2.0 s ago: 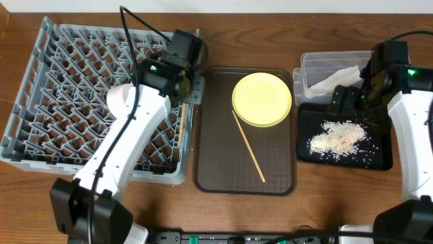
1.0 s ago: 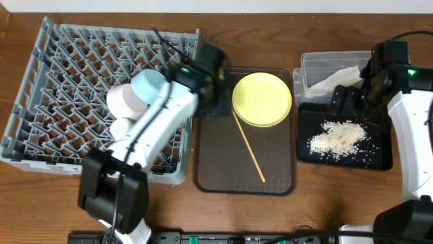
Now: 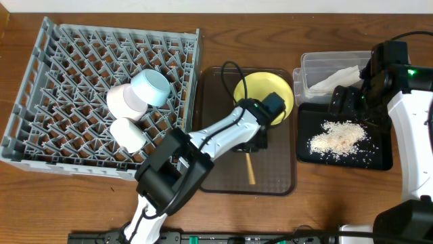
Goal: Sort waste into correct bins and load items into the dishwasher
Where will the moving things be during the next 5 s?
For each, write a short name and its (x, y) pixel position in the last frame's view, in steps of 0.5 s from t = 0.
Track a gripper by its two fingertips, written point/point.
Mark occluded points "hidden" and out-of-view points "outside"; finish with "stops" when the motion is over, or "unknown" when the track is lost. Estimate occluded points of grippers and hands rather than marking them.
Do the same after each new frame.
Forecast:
yellow plate: (264, 99) (264, 95) (264, 95) (264, 95) (264, 95) (264, 95) (256, 105) (235, 112) (242, 66) (218, 66) (193, 66)
wooden chopstick: (246, 146) (220, 128) (195, 111) (181, 103) (182, 106) (184, 110) (184, 110) (184, 110) hidden hidden (184, 110)
robot's left gripper: (255, 143)/(258, 143) (224, 106)/(226, 106) (198, 80)/(200, 81) (184, 81)/(195, 84) (227, 72)/(248, 86) (268, 106)/(281, 125) (264, 127)/(268, 133) (266, 129)/(267, 130) (257, 84)/(257, 85) (206, 45)/(207, 46) (209, 51)/(210, 51)

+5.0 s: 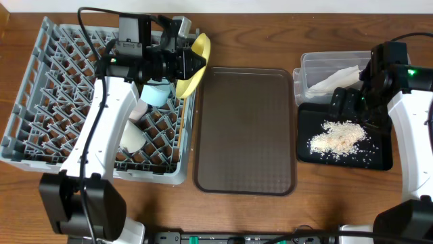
yellow plate: (193, 66) (187, 82) (182, 94) stops
robot's left gripper: (209, 51)/(210, 51) (177, 45)/(197, 46) (129, 83)/(160, 78) (123, 117)/(156, 111) (120, 138)/(156, 142) (119, 143)/(156, 147) stops
robot's right gripper: (332, 112)/(367, 124) (332, 112)/(367, 125) (316, 74)/(349, 82) (311, 103)/(344, 107) (331, 136)/(371, 138) (327, 169)/(365, 171) (328, 143)/(369, 142) (320, 134)/(359, 130) (313, 141)/(351, 136) stops

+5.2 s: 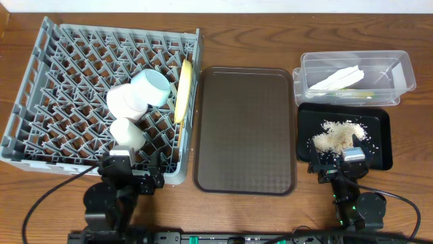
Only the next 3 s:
robot's left gripper: (127, 143)/(161, 147) (126, 128)/(161, 133) (125, 132)/(159, 135) stops

